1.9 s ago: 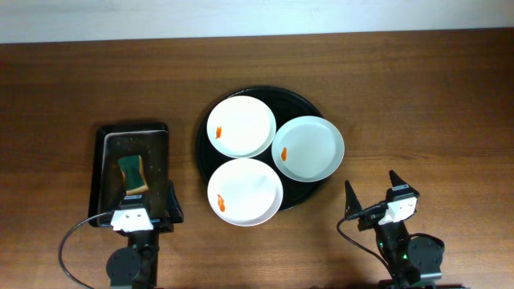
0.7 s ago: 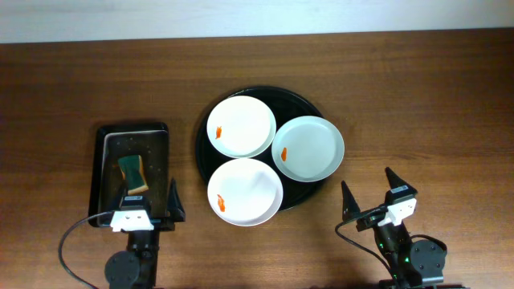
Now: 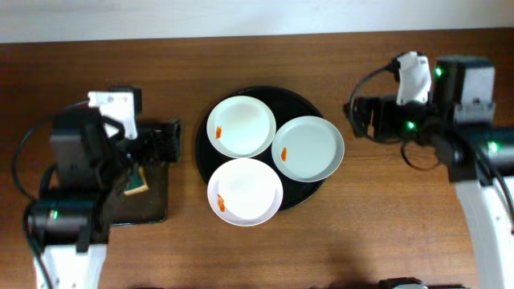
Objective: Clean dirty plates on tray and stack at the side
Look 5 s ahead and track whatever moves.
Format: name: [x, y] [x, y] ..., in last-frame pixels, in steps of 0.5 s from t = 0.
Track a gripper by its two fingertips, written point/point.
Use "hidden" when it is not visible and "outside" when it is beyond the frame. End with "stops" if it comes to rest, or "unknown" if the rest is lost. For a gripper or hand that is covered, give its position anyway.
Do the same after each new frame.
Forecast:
robot's left gripper: [130, 121]/[177, 120] [139, 142]/[179, 135] [117, 169]/[129, 162] [127, 174]/[127, 174] [130, 185]/[130, 185] [117, 170]/[126, 165] [130, 180]/[130, 180] [117, 174]/[139, 161] [129, 176]/[138, 171] [126, 176]/[134, 172] [133, 157]/[133, 157]
robot's right gripper: [346, 107]/[387, 103] [276, 135]/[303, 125] [271, 139]/[305, 129] stops

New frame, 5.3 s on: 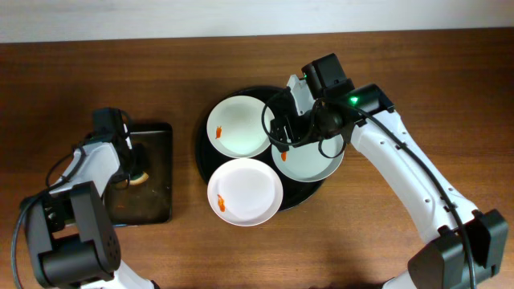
green and yellow sponge: [136, 172] [151, 145] [202, 123] [230, 131] [229, 139] [221, 142] [212, 140] [210, 138] [215, 138] stops
cream plate: [241, 127] [241, 127] [241, 127] [241, 132] [242, 136] [239, 136] [243, 133] [257, 122] [273, 102] [293, 86] [359, 104]
pinkish white plate: [245, 192] [245, 192] [245, 192] [251, 197] [258, 202] [252, 201] stops
robot's left gripper: [132, 168]/[132, 168] [131, 138]/[131, 138] [211, 117]/[211, 117] [227, 129]/[227, 129] [232, 134]/[232, 134] [215, 149]/[215, 149] [198, 137]/[198, 137] [214, 133]/[214, 133] stops
robot's right gripper: [271, 140]/[305, 129] [266, 121]/[296, 111] [260, 117]/[279, 113] [267, 129]/[274, 128] [270, 128]/[270, 128] [270, 128]/[270, 128] [267, 129]/[268, 129] [297, 95]/[297, 95] [292, 80]/[292, 79] [293, 76]/[293, 76] [440, 100]/[440, 100]

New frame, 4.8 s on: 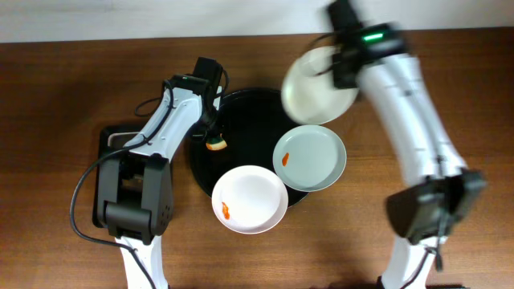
green and yellow sponge: [215, 138] [215, 138] [218, 139] [180, 157] [143, 176] [149, 176] [150, 168] [149, 172] [206, 131] [236, 116] [273, 133]
cream plate: [319, 86] [419, 132] [413, 132] stops
pale grey-blue plate: [309, 158] [309, 158] [309, 158] [309, 158] [309, 158] [309, 158] [309, 158] [309, 158] [309, 158] [298, 146] [290, 140]
pinkish white plate: [250, 199] [250, 199] [250, 199] [250, 199] [250, 199] [250, 199] [250, 199] [250, 199] [250, 199] [240, 194] [234, 191]
robot's left gripper: [216, 133]/[216, 133] [216, 133]/[216, 133] [220, 134]/[220, 134] [131, 137]/[131, 137] [136, 173]/[136, 173] [148, 171]/[148, 171] [149, 165]/[149, 165] [147, 167]/[147, 167] [204, 122]/[204, 122] [230, 117]/[230, 117] [275, 133]/[275, 133]
robot's right gripper: [358, 77]/[358, 77] [449, 149]/[449, 149] [406, 98]/[426, 109] [346, 107]/[370, 109] [346, 108]/[370, 110] [347, 111]/[370, 113] [347, 111]/[370, 113] [347, 112]/[370, 115] [342, 153]/[356, 157] [326, 152]/[326, 152] [321, 145]/[322, 145]

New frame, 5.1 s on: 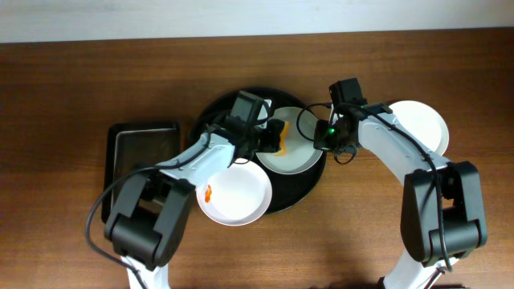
green and yellow sponge: [279, 137] [270, 140] [261, 137] [251, 131] [242, 126] [239, 123] [239, 121] [207, 143] [165, 175] [153, 183] [153, 183]
pale grey-blue plate: [290, 140] [289, 140] [293, 133] [300, 122] [307, 111] [348, 116] [401, 126] [415, 130] stops
pinkish white plate: [234, 191] [234, 191] [234, 191] [234, 191] [234, 191] [234, 191] [234, 191] [234, 191] [234, 191] [242, 181] [253, 167]
robot's left gripper: [278, 137]/[278, 137] [266, 135]/[266, 135] [252, 116]/[252, 116] [236, 123]/[236, 123] [238, 124]/[238, 124] [238, 124]/[238, 124] [237, 119]/[237, 119] [206, 130]/[206, 130] [150, 179]/[150, 179] stops
robot's right gripper: [321, 145]/[322, 145] [322, 148]/[323, 148] [329, 150]/[329, 150] [336, 112]/[336, 112] [333, 104]/[333, 104] [333, 105]/[333, 105] [454, 134]/[454, 134] [425, 104]/[447, 121] [282, 169]/[301, 167] [260, 203]/[266, 204] [294, 155]/[294, 155]

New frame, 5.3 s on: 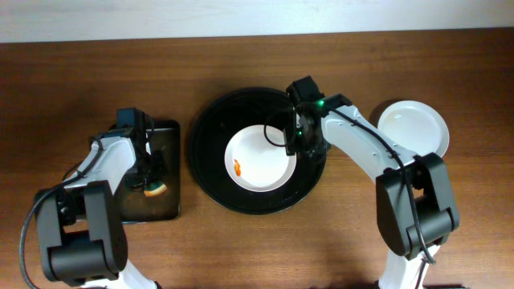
green and yellow sponge: [153, 183] [152, 179] [150, 177] [149, 175] [159, 166] [195, 162] [249, 161] [239, 152] [230, 144] [234, 138] [247, 134]
pinkish white plate: [260, 158] [260, 158] [260, 158] [260, 158] [260, 158] [261, 158] [262, 157] [274, 145] [287, 132] [293, 131] [294, 136]
robot's left gripper: [149, 180]/[153, 179] [146, 176]/[153, 174] [146, 177]/[153, 173] [143, 164]/[143, 164] [148, 159]/[148, 159] [210, 130]/[210, 130] [252, 153]/[252, 153] [230, 155]/[230, 155] [227, 129]/[227, 129] [225, 129]/[225, 129] [233, 124]/[233, 124]
robot's right gripper: [288, 149]/[306, 147] [284, 153]/[299, 147] [284, 154]/[300, 149] [286, 151]/[301, 146] [291, 152]/[301, 149] [294, 158]/[294, 158] [294, 159]/[294, 159] [294, 159]/[294, 159] [319, 128]/[319, 128] [319, 105]/[319, 105] [333, 123]/[333, 123]

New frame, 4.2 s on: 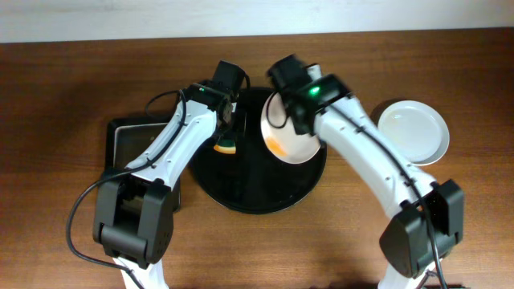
green and yellow sponge: [226, 140] [239, 136] [253, 132] [272, 144] [266, 146] [247, 142] [247, 142] [255, 144] [253, 142] [235, 137] [232, 137]
pinkish white plate: [292, 128] [293, 133] [295, 138] [292, 137] [284, 140] [266, 145] [267, 147] [275, 145] [279, 144] [300, 135] [300, 120]
robot's left gripper: [228, 129]/[228, 129] [224, 128]/[224, 128] [252, 119]/[252, 119] [281, 135]/[281, 135] [266, 140]/[266, 140] [247, 130]/[247, 130] [246, 129]/[246, 129] [261, 132]/[261, 132] [250, 135]/[250, 135] [231, 124]/[231, 124] [235, 126]/[235, 126]
robot's right gripper: [323, 114]/[323, 113] [318, 103]/[318, 103] [333, 131]/[333, 131] [325, 136]/[325, 136] [326, 137]/[326, 137] [308, 135]/[317, 134] [293, 147]/[294, 147] [309, 147]/[309, 147] [310, 147]/[310, 147] [339, 125]/[339, 125] [315, 109]/[316, 108]

